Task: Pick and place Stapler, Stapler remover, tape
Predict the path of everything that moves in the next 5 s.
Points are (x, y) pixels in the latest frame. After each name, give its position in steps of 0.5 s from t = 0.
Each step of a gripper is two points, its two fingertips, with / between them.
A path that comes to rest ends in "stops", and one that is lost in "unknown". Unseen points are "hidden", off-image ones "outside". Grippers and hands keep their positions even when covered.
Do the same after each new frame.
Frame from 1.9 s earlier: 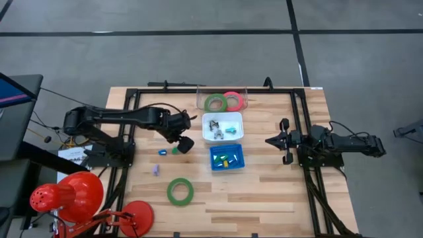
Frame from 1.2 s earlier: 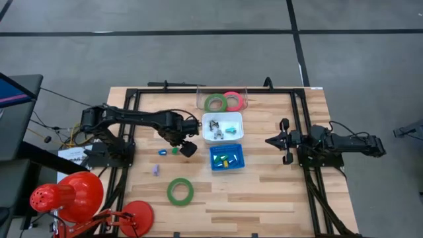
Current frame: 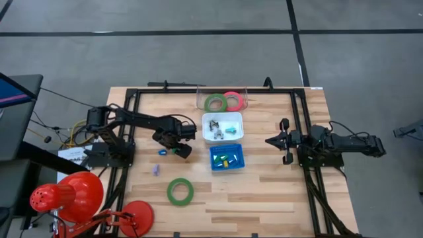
green mini stapler: (175, 151) (175, 151) (174, 151) hidden hidden hidden (214, 144) (218, 150) (227, 150) (231, 150) (231, 153)
robot's left gripper: (170, 148)/(177, 152) (172, 148)/(175, 151) (174, 149)/(176, 150) (180, 144)/(182, 145) (199, 137)/(200, 138) (208, 137)/(209, 139) (214, 144)/(214, 147) (218, 150)/(218, 153) (228, 151)/(228, 154) stops

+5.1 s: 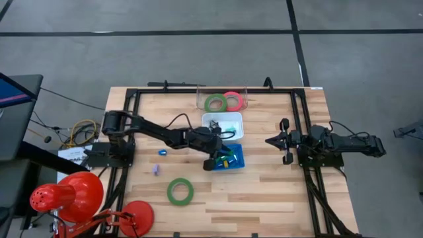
robot's left gripper: (230, 153)/(230, 156) (230, 155)/(229, 157) (230, 152)/(229, 160) (225, 145)/(224, 155) (212, 137)/(212, 146) (197, 141)/(196, 150) (188, 143)/(188, 153) (180, 141)/(180, 150) (170, 141)/(171, 151) (169, 143)/(172, 151) (166, 143)/(171, 150)

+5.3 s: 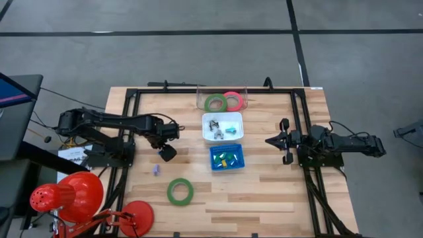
blue mini stapler: (163, 152) (163, 152) (163, 152) (163, 152) hidden hidden hidden hidden hidden (175, 141) (182, 135)
robot's left gripper: (161, 146)/(166, 153) (158, 145)/(164, 152) (157, 146)/(164, 155) (158, 149)/(164, 157) (159, 149)/(164, 156) (160, 151)/(163, 155) (161, 152)/(163, 155) (164, 151)/(166, 154) (170, 147)/(172, 150) (171, 144)/(173, 147) (180, 139)/(181, 141)

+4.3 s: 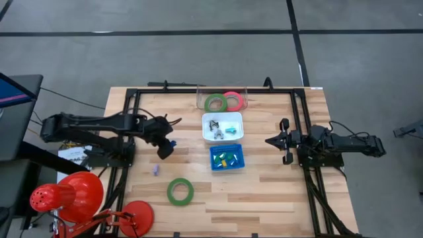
blue mini stapler: (172, 143) (179, 138) (186, 132) (195, 131) (205, 131) (212, 138) (218, 146) (219, 150) stops
robot's left gripper: (171, 145)/(173, 148) (176, 142)/(177, 145) (185, 134)/(186, 137) (195, 125)/(195, 129) (203, 129)/(203, 132) (214, 139)/(213, 143) (217, 147)/(217, 151) (217, 152)/(217, 155) (217, 150)/(217, 156) (215, 147)/(215, 156) (199, 138)/(202, 147)

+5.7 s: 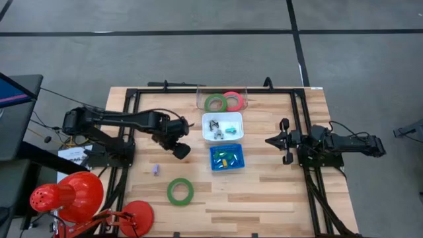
robot's left gripper: (175, 151)/(181, 155) (166, 158)/(174, 161) (153, 157)/(162, 159) (149, 159)/(160, 162) (151, 164)/(161, 167) (153, 166)/(159, 168) (156, 166)/(158, 166) (158, 166)/(158, 166) (164, 164)/(164, 164) (166, 161)/(166, 161) (165, 167)/(169, 167)

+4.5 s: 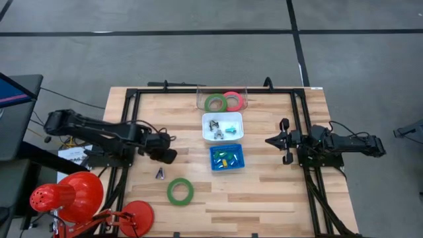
robot's left gripper: (166, 161)/(166, 161) (165, 167)/(169, 167) (167, 166)/(176, 166) (165, 168)/(175, 168) (156, 170)/(166, 171) (155, 171)/(163, 172) (158, 172)/(161, 172) (158, 172)/(161, 172) (159, 169)/(162, 169) (155, 172)/(162, 172) (151, 175)/(159, 176)

